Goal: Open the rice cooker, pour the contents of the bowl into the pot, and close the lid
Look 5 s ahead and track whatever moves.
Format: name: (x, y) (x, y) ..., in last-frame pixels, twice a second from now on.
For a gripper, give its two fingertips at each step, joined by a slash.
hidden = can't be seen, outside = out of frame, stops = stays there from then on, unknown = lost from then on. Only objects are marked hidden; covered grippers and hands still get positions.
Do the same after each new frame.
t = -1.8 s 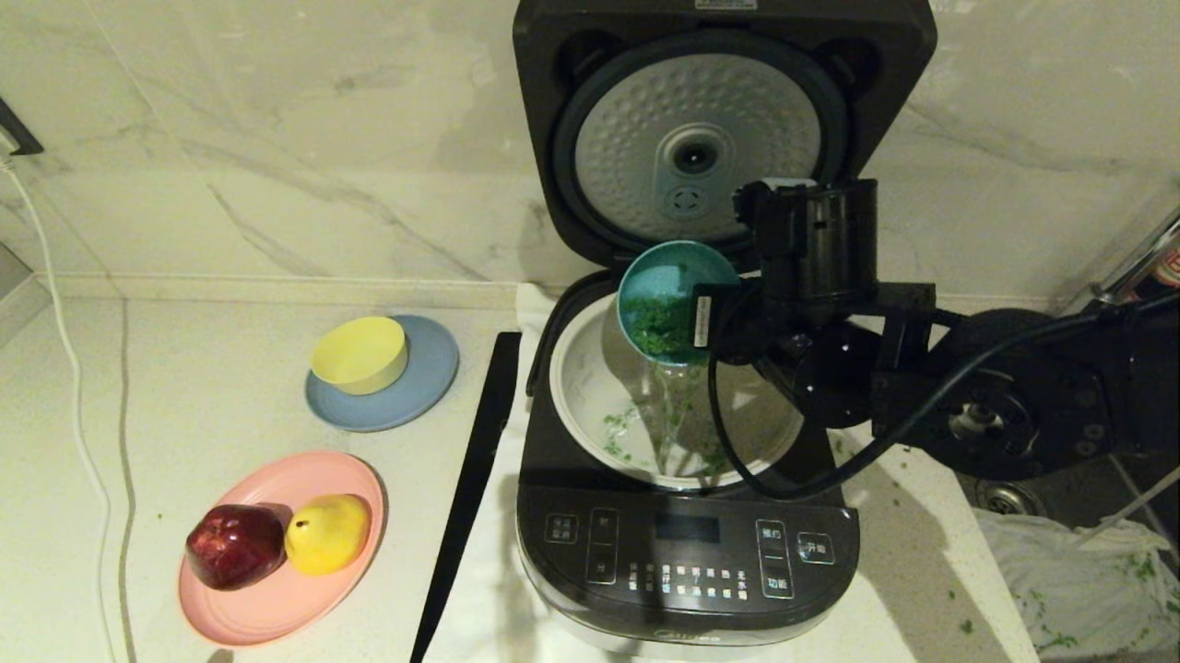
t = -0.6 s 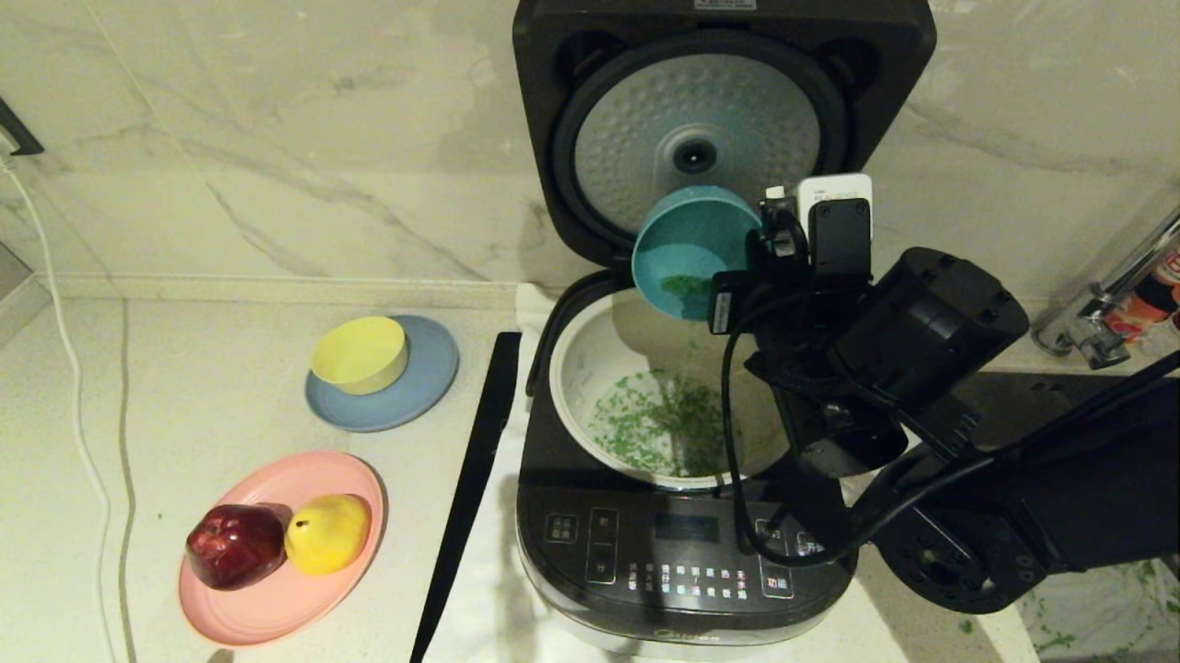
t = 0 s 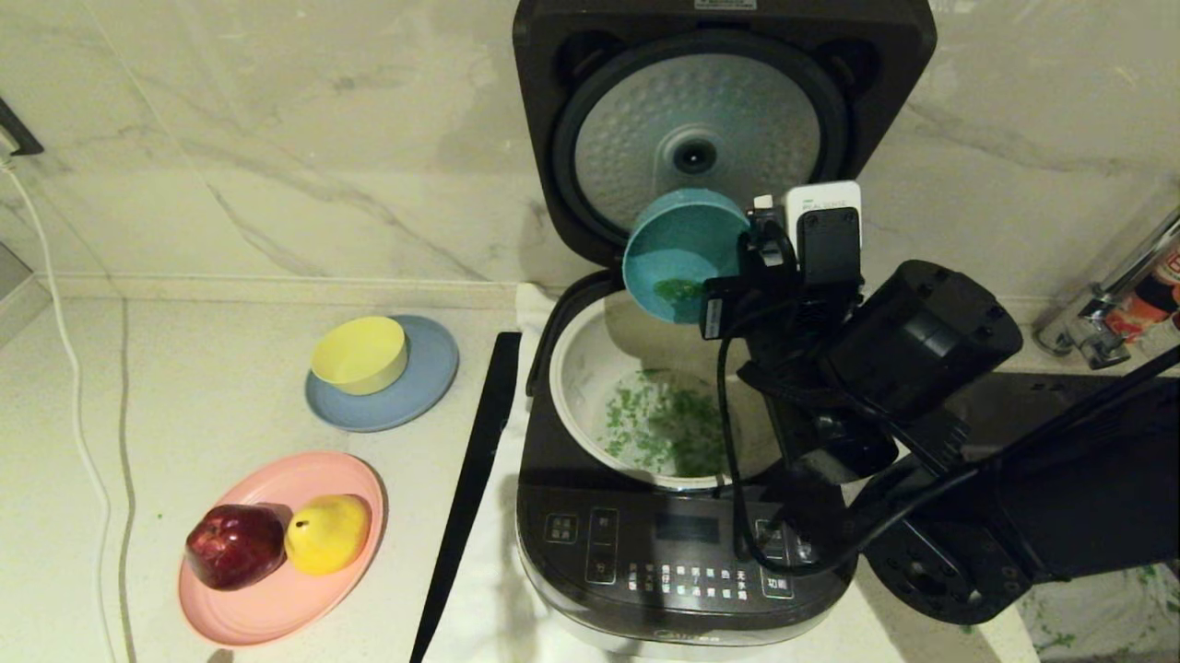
teal bowl: (690, 256) (681, 262) (697, 247) (785, 271) (872, 295) (969, 320) (1072, 354) (1139, 400) hidden (1178, 433) (1138, 418)
robot's right gripper: (739, 238)/(743, 238) (733, 243)/(737, 242) (744, 224)/(748, 224) (764, 231)/(768, 231) (852, 318)/(855, 319) (991, 344)/(994, 346) (1089, 389)/(1092, 391) (1178, 451)/outside outside outside outside

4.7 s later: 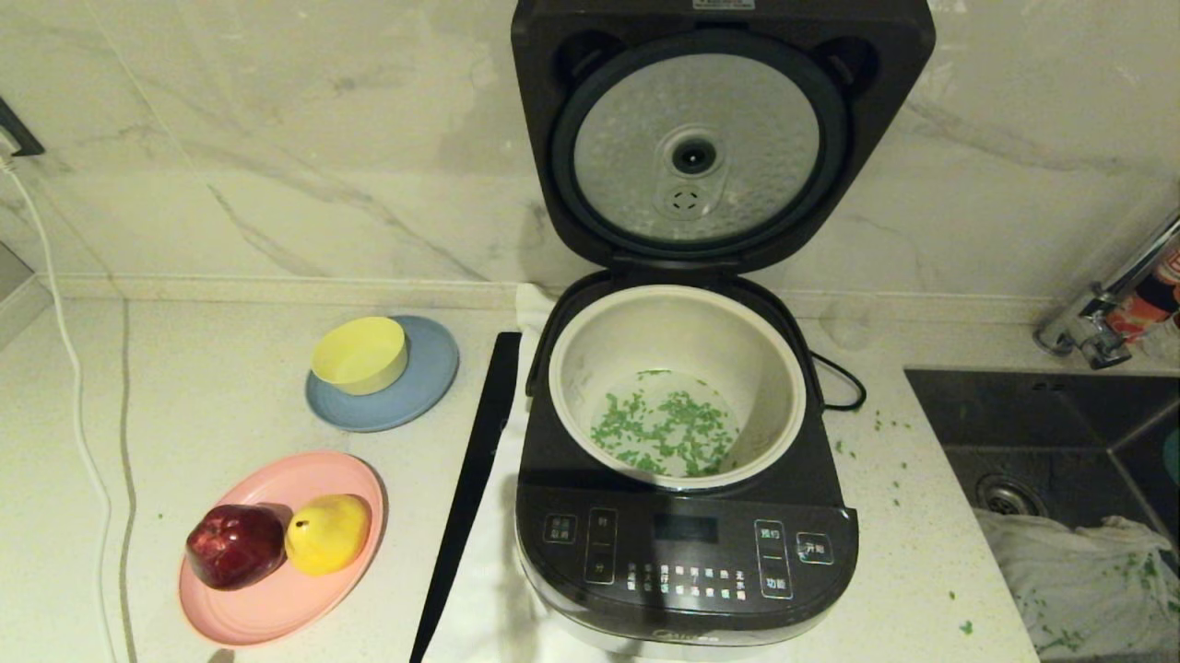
teal bowl: (1178, 433) (1101, 405) (1022, 376) (941, 346) (842, 306) (753, 297) (696, 291) (674, 292) (672, 294) (674, 283) (671, 282)
robot's right gripper: outside outside (1067, 429)/(1070, 431) (970, 361)/(973, 362) (868, 321)/(871, 322) (780, 302)/(783, 302) (725, 303)/(728, 304) (714, 305)/(716, 306) (711, 291)/(713, 292) (716, 268)/(720, 268) (725, 259)/(728, 259)

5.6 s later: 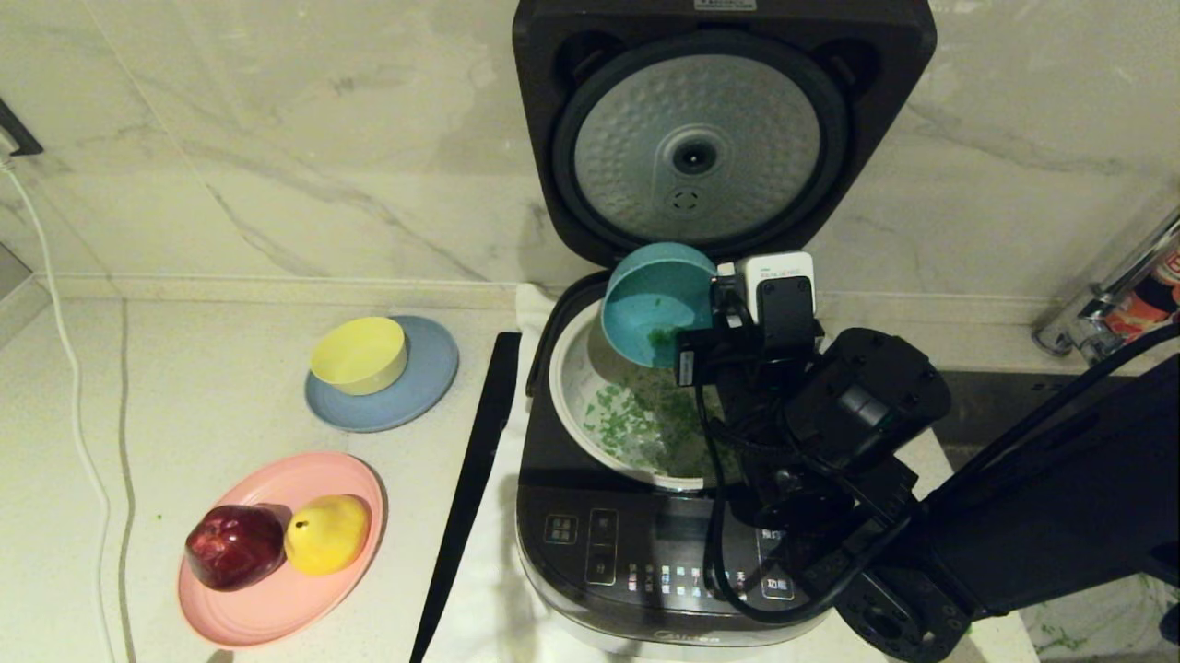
teal bowl: (664, 304) (664, 304) (657, 310) (656, 297) (667, 266) (671, 242) (671, 240) (668, 258) (658, 283) (653, 292) (658, 283)
robot's right gripper: (710, 288)/(714, 288) (712, 287)/(715, 287) (706, 290)/(709, 289) (703, 284)/(707, 284) (717, 251)/(721, 250) (723, 215)/(727, 215) (716, 213)/(720, 213) (712, 218)/(715, 216) (699, 248)/(703, 246) (694, 256)/(697, 254) (699, 244)/(703, 242)

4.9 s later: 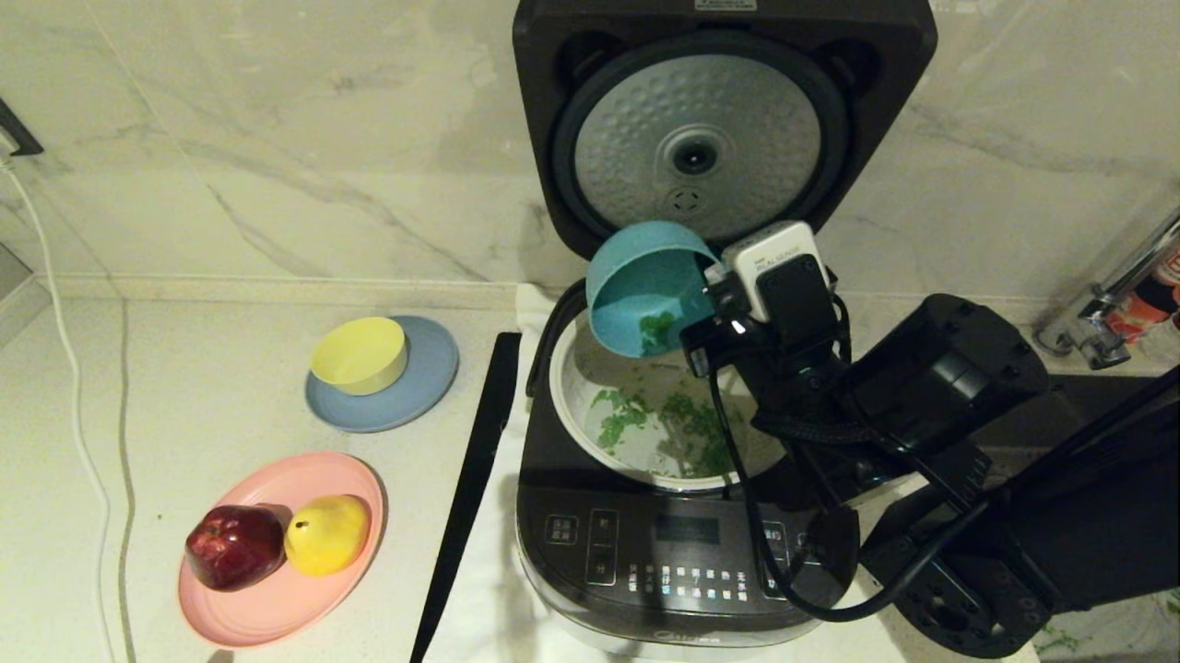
teal bowl: (655, 289) (677, 246) (733, 323) (847, 405) (1042, 453) (1126, 467) (1178, 523) hidden hidden hidden hidden
robot's right gripper: (696, 251)/(699, 249) (721, 208)/(725, 207) (736, 278)/(740, 278) (858, 377)/(861, 377) (1057, 437)/(1061, 437) (1162, 491)/(1166, 493) outside outside outside outside outside

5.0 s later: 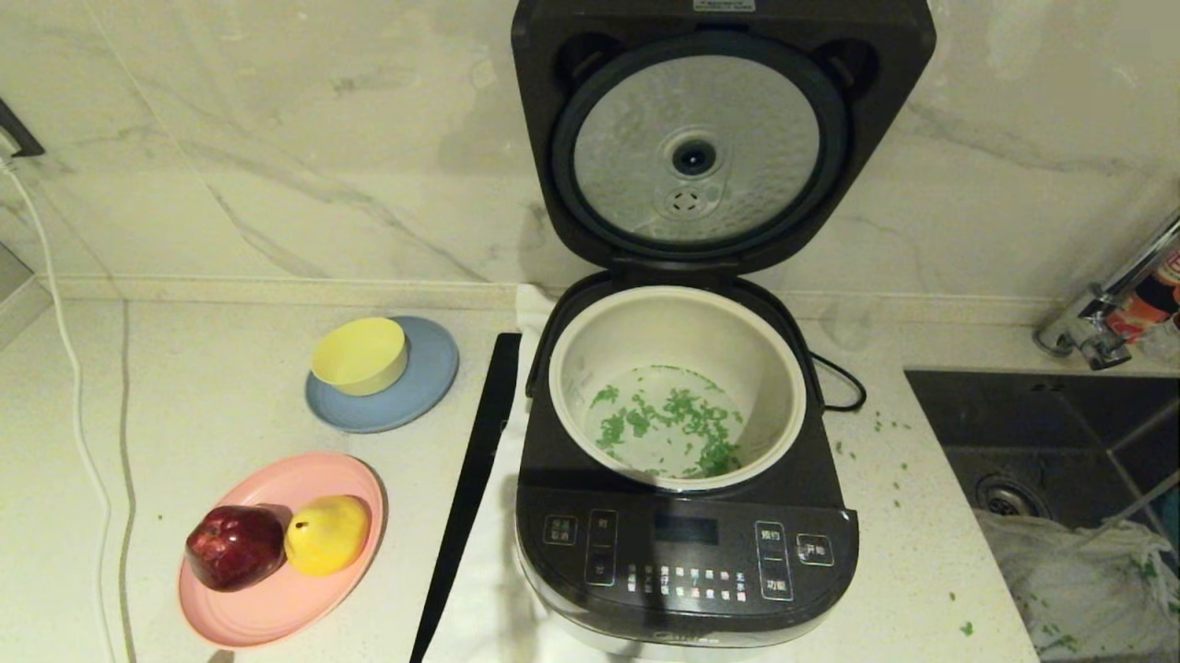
teal bowl: hidden hidden (1178, 493) (1165, 495) (1092, 470) (1012, 449) (999, 450) (985, 449) (968, 425) (962, 431) (945, 408)
robot's right gripper: outside outside outside outside (1124, 513)/(1127, 516) (1029, 467)/(1032, 468) (1034, 474)/(1037, 476) (1002, 464)/(1006, 466) (1008, 437)/(1011, 438) (986, 442)/(989, 443) (999, 409)/(1003, 410)

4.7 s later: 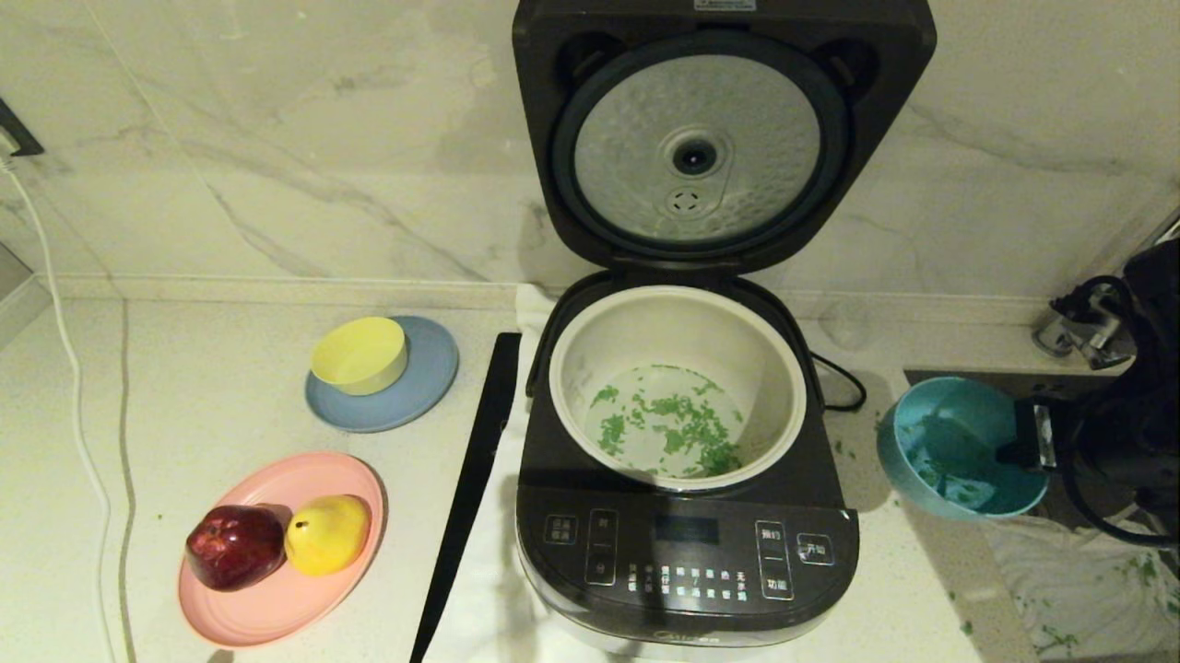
teal bowl: (962, 448) (930, 374) (874, 316) (780, 283) (703, 255) (677, 254) (670, 259) (673, 230) (667, 238) (663, 241) (657, 231)
robot's right gripper: (992, 453)/(995, 453) (978, 378)/(981, 379) (912, 306)/(915, 307) (803, 279)/(806, 279) (733, 253)/(736, 254) (719, 253)/(722, 254) (713, 241)/(716, 241) (728, 208)/(731, 208) (712, 239)/(716, 239) (711, 233)/(714, 233) (705, 217)/(709, 217)

